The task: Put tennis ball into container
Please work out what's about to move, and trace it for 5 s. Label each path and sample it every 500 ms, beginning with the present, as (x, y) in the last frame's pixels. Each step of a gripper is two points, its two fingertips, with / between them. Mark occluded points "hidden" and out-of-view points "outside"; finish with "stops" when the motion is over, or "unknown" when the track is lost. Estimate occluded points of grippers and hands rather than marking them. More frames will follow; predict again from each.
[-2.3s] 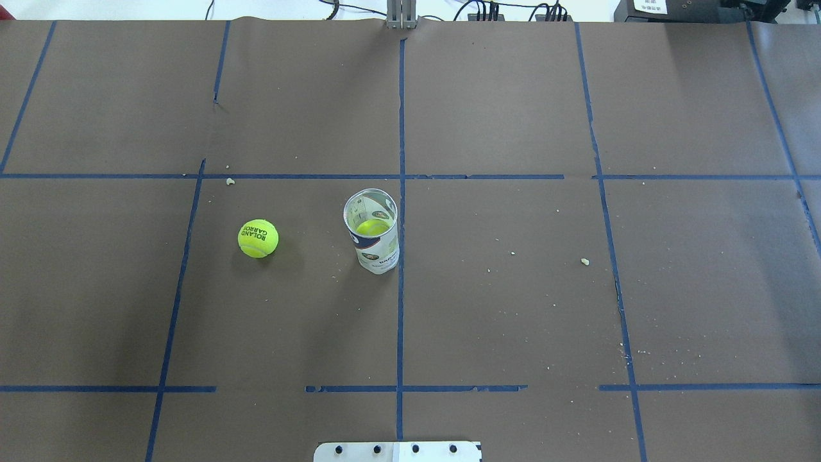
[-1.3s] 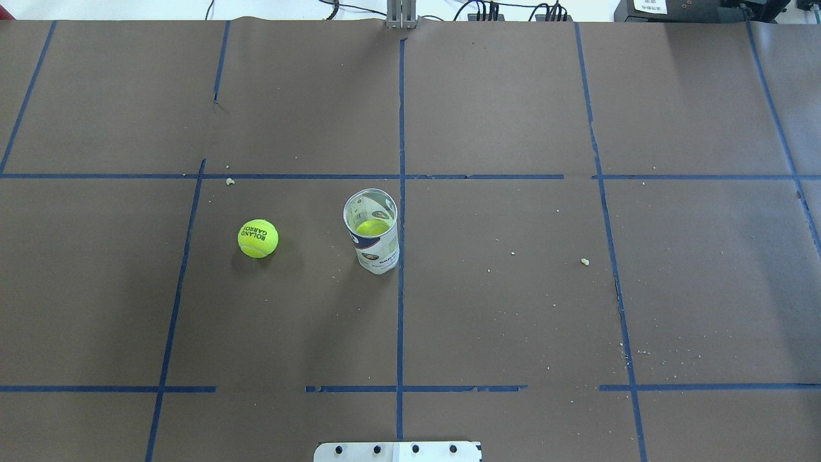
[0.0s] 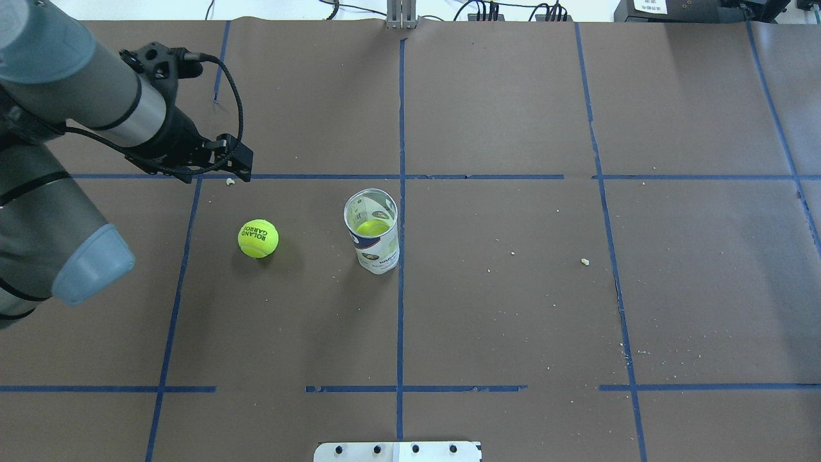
yellow tennis ball: (258, 239) (258, 239) (258, 239) (258, 239) (258, 238) (258, 233) (259, 227) (250, 194) (244, 159) (306, 171) (362, 184)
robot's left gripper: (192, 178)/(246, 177) (209, 194)/(260, 196) (225, 217)/(273, 220) (232, 230)/(279, 233) (234, 236)/(281, 240) (236, 237)/(280, 240) (246, 232)/(278, 234) (219, 195)/(255, 196) (224, 157)/(267, 156) (293, 172)/(336, 167) (342, 187)/(383, 182)

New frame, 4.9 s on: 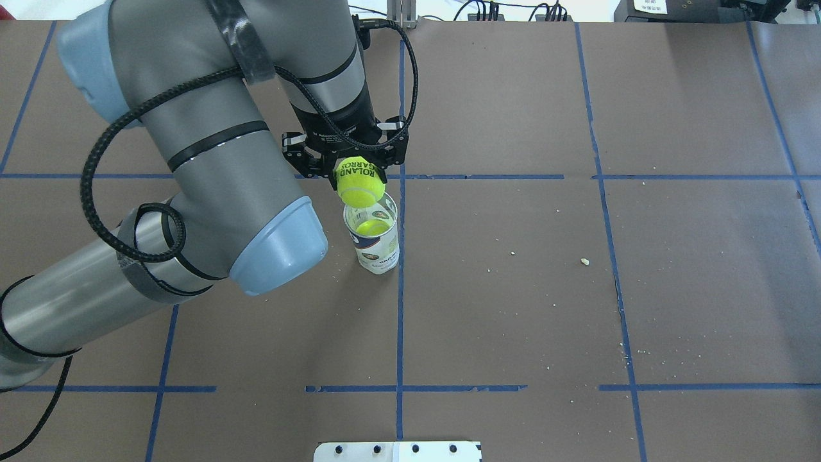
yellow tennis ball: (361, 182) (369, 195) (364, 199) (369, 210) (372, 217) stops
robot's left gripper: (339, 186)/(381, 180) (351, 197)/(391, 193) (344, 201)/(384, 197) (341, 200)/(390, 195) (333, 198)/(396, 192) (294, 183)/(359, 179) (165, 94)/(228, 105) outside/(26, 83) outside outside outside

